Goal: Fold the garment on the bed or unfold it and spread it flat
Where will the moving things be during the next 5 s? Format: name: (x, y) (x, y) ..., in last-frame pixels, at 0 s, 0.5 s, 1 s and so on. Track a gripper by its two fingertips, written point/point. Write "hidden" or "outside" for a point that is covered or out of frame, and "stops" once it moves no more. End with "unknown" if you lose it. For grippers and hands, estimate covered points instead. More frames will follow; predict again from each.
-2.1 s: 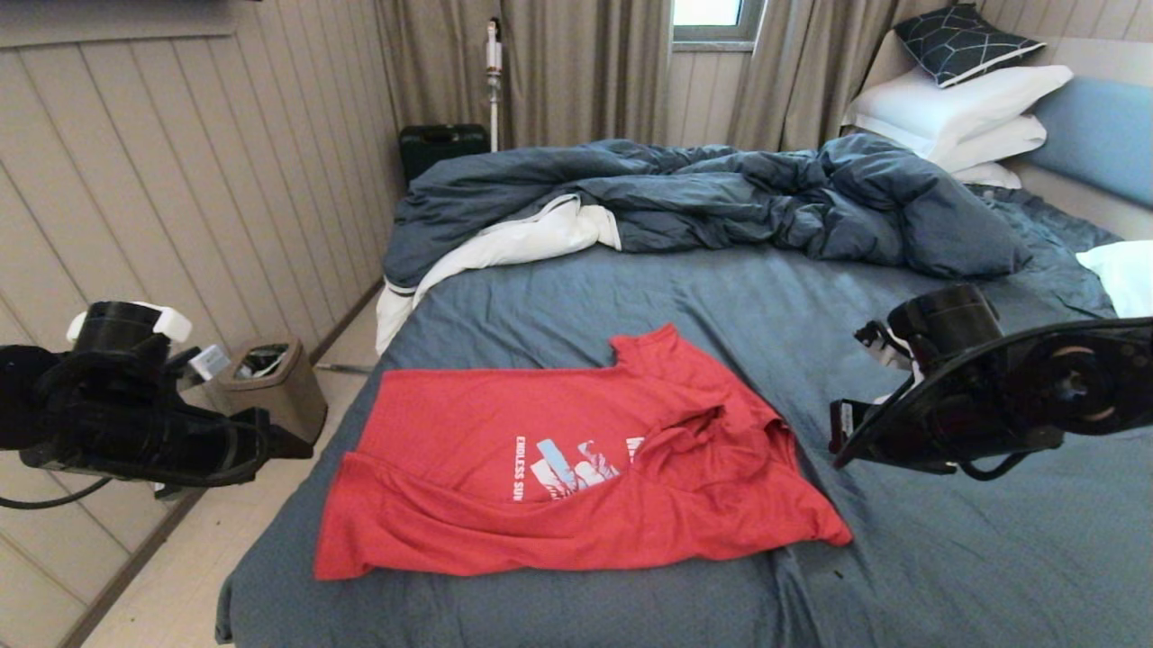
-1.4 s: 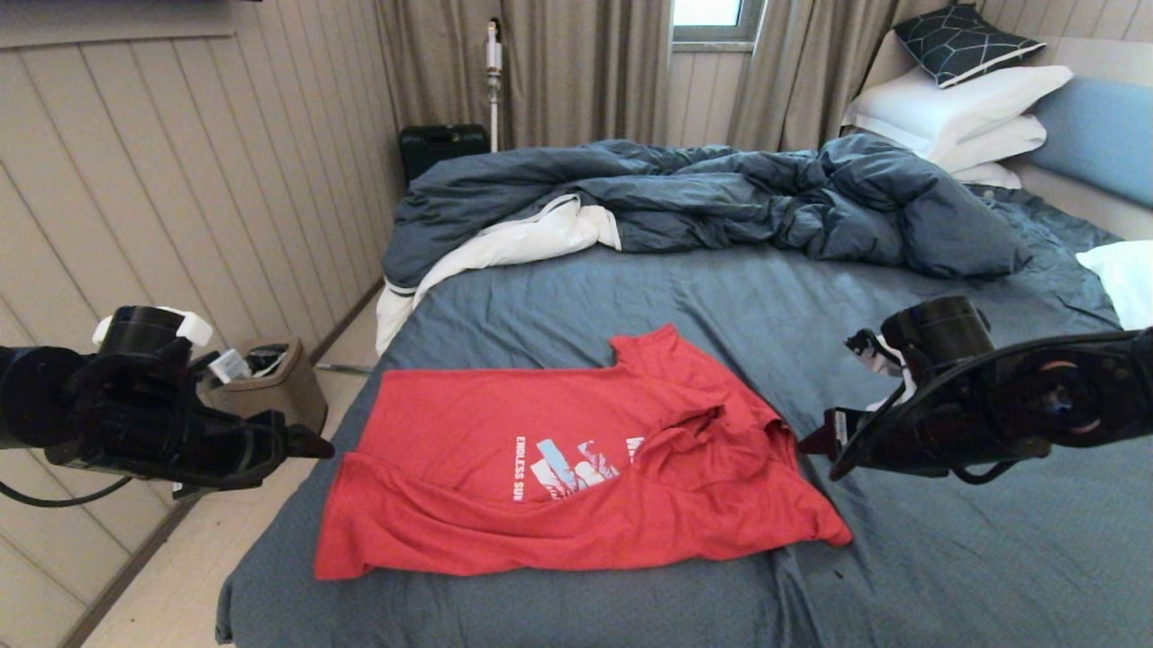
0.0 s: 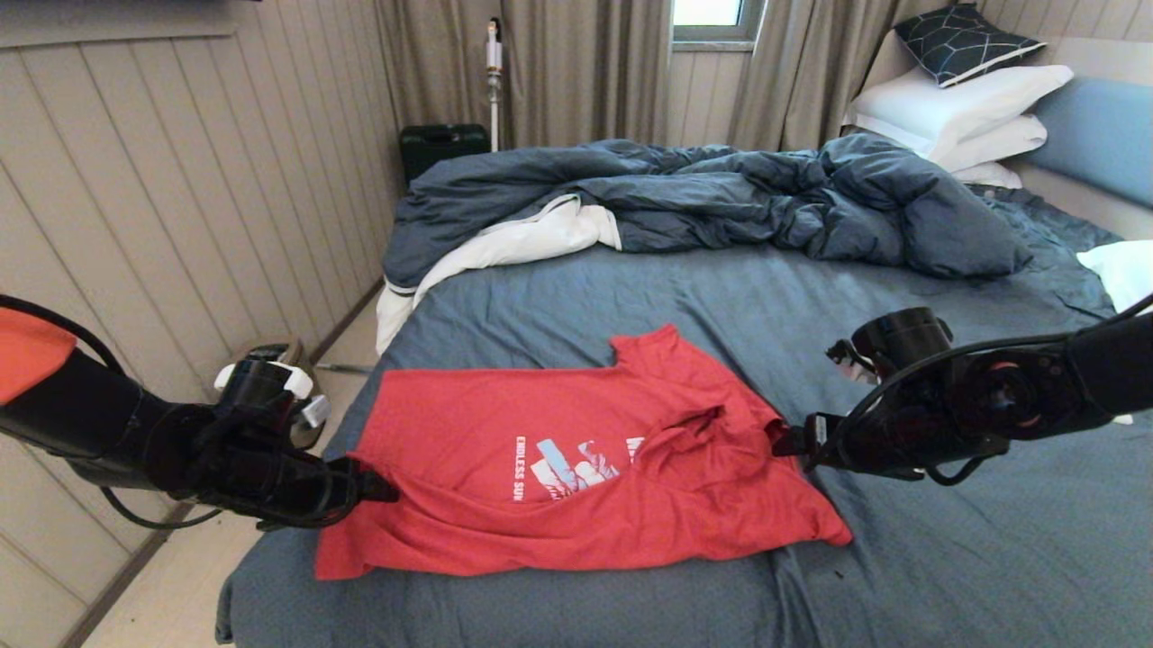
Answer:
robot's left gripper: (322, 527)/(397, 507) (350, 520)/(391, 510) (370, 514)/(373, 513) (370, 516)/(373, 516) (371, 514)/(374, 514) (371, 513)/(374, 512) (372, 510)/(374, 510) (369, 492)/(372, 492) (362, 496)/(365, 495) (353, 507)/(356, 506) (355, 505)/(358, 505)
robot's right gripper: (779, 458)/(860, 471) (777, 455)/(858, 468) (765, 438)/(845, 450) (732, 439)/(808, 447) (725, 459)/(798, 468) (726, 470)/(798, 478) (754, 473)/(770, 475) (768, 467)/(772, 468) (782, 472)/(786, 472) (792, 478)/(796, 479) (810, 503)/(815, 503)

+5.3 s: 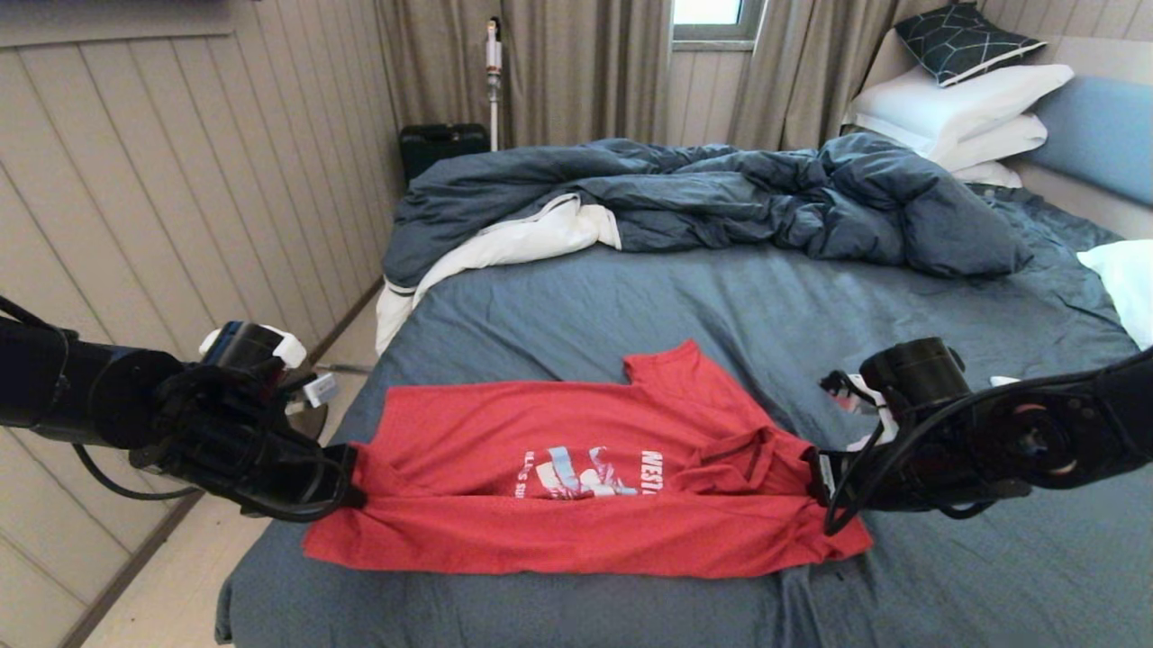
red T-shirt: (587, 477) (588, 487) (589, 498) (591, 513) stops
robot's left gripper: (352, 514)/(355, 513) (334, 540)/(337, 540) (322, 562)/(325, 562) (318, 567)/(321, 567) (343, 545)/(346, 545) (341, 546)/(344, 546) (318, 525)/(364, 519) (313, 463)/(369, 452) (353, 417)/(355, 417) (362, 417)/(364, 417) (350, 431)/(388, 420)
robot's right gripper: (818, 499)/(822, 499) (835, 513)/(839, 513) (853, 534)/(858, 534) (867, 541)/(871, 540) (834, 524)/(838, 523) (819, 524)/(829, 523) (804, 508)/(858, 505) (796, 457)/(860, 456) (797, 415)/(799, 415) (780, 398)/(783, 398) (770, 396)/(773, 396)

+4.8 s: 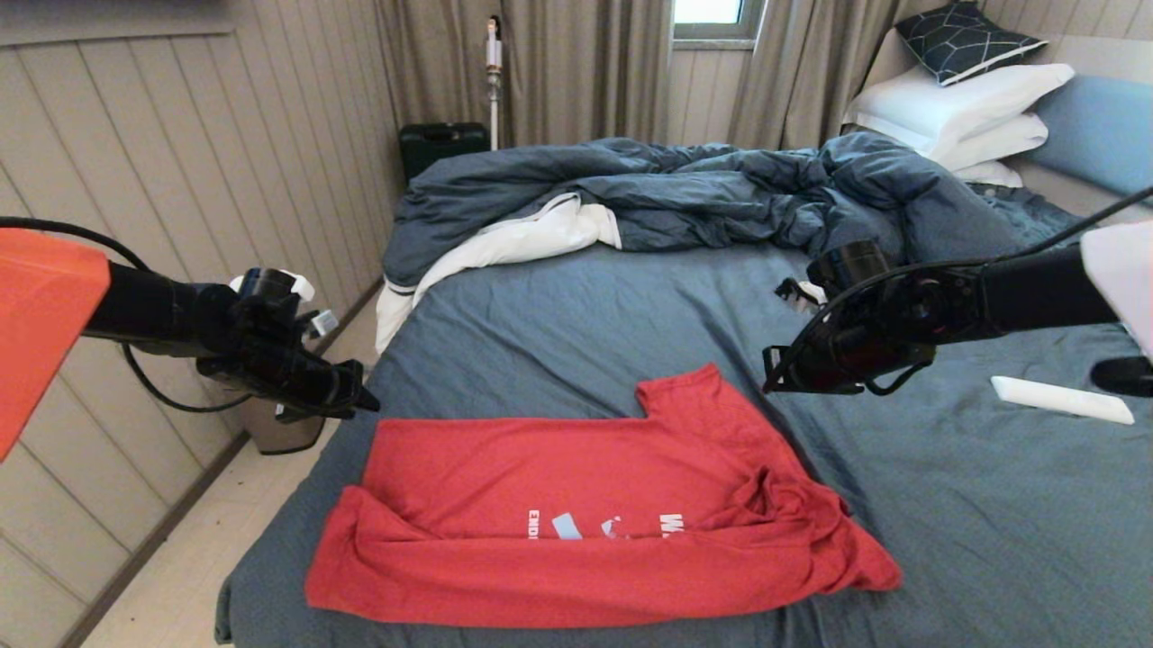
robot's left gripper: (349, 424)/(375, 417) (351, 447)/(402, 433) (356, 452)/(414, 438) (385, 439)/(396, 437) (391, 440)/(393, 440) (391, 440)/(393, 440) (392, 440)/(393, 440) (392, 441)/(393, 440) (393, 440)/(394, 440) (392, 403)/(394, 403) (365, 411)/(366, 411)
robot's right gripper: (774, 392)/(776, 392) (769, 404)/(771, 404) (767, 417)/(769, 417) (764, 418)/(766, 418) (759, 414)/(761, 414) (736, 411)/(773, 414) (720, 406)/(772, 409) (710, 405)/(768, 409) (728, 409)/(742, 410) (735, 397)/(737, 397) (752, 396)/(754, 397)

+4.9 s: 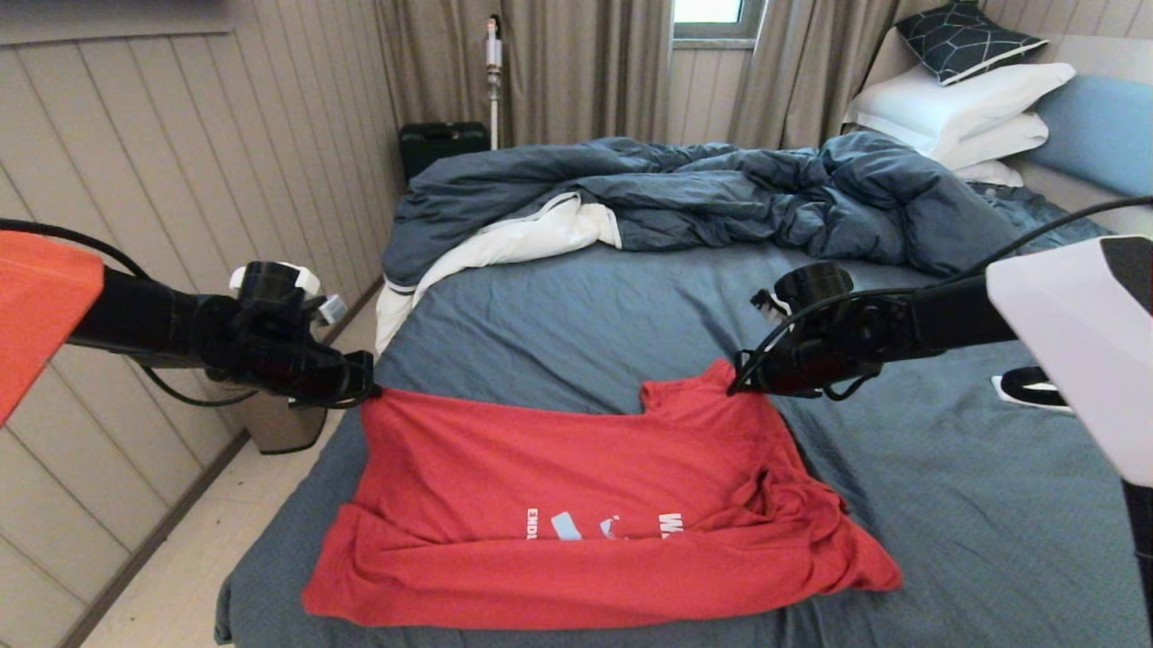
red T-shirt: (591, 509) (589, 516) (589, 531) (593, 543) stops
robot's left gripper: (373, 403)/(375, 403) (350, 430)/(352, 429) (333, 472)/(334, 472) (329, 522)/(331, 521) (317, 543)/(344, 540) (297, 519)/(354, 512) (300, 466)/(366, 453) (336, 442)/(355, 437) (347, 443)/(349, 443) stops
robot's right gripper: (745, 391)/(747, 391) (778, 410)/(781, 410) (820, 444)/(822, 444) (826, 478)/(828, 478) (813, 491)/(840, 492) (807, 466)/(866, 470) (791, 445)/(859, 450) (764, 441)/(831, 447) (754, 450)/(823, 455) (753, 450)/(797, 453) (773, 441)/(775, 441)

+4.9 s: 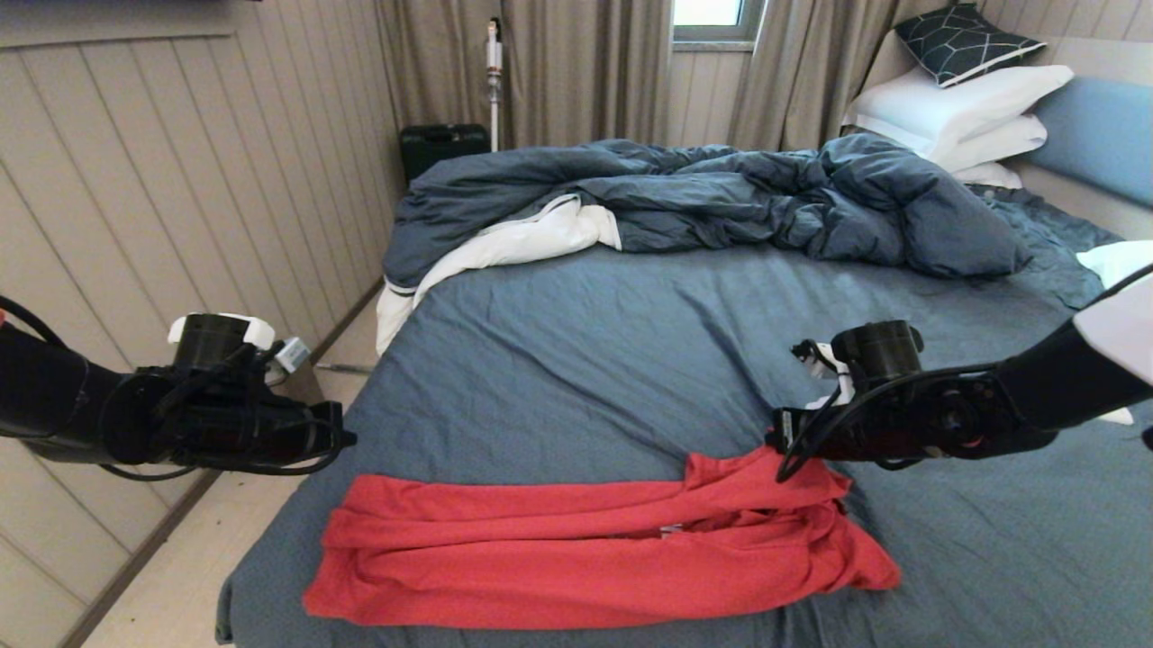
robot's left gripper: (349, 451)/(351, 451) (348, 451)/(350, 450) (348, 451)/(349, 450) (350, 453)/(351, 453) (351, 454)/(352, 453) (345, 435)/(346, 435) (316, 457)/(317, 456) (276, 481)/(278, 480) (272, 488)/(274, 487) stops
robot's right gripper: (772, 444)/(774, 445) (783, 432)/(786, 432) (832, 495)/(835, 495) (854, 538)/(857, 538) (829, 513)/(867, 511) (828, 505)/(892, 505) (808, 504)/(880, 507) (792, 517)/(865, 519) (762, 520)/(833, 518) (765, 531)/(817, 530) (798, 525)/(804, 525)

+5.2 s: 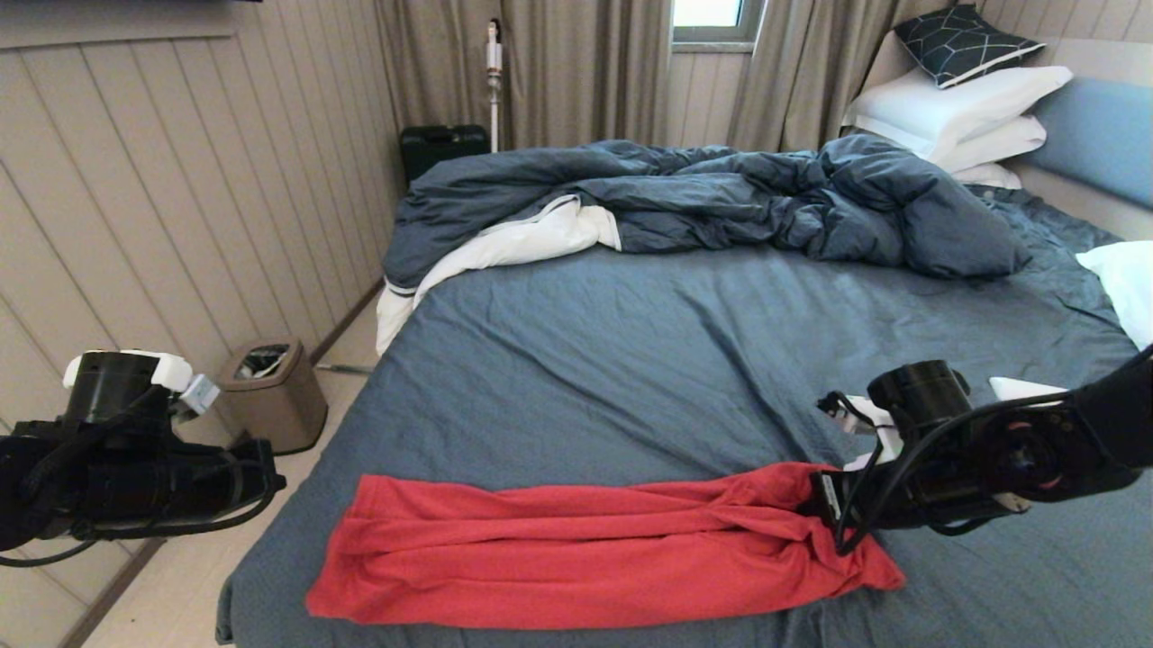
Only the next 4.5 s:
red T-shirt: (602, 549) (656, 545) (740, 539) (770, 530) (744, 519) (696, 525) (659, 535) (647, 536) stops
robot's right gripper: (808, 518)/(815, 518) (867, 506)/(874, 507) (953, 492)/(960, 493) (1000, 449)/(1008, 450) (863, 412)/(870, 411) (708, 443)/(715, 440) (633, 463)/(639, 460) (596, 468)/(602, 464) (573, 470)/(579, 466) (573, 468)/(579, 464)

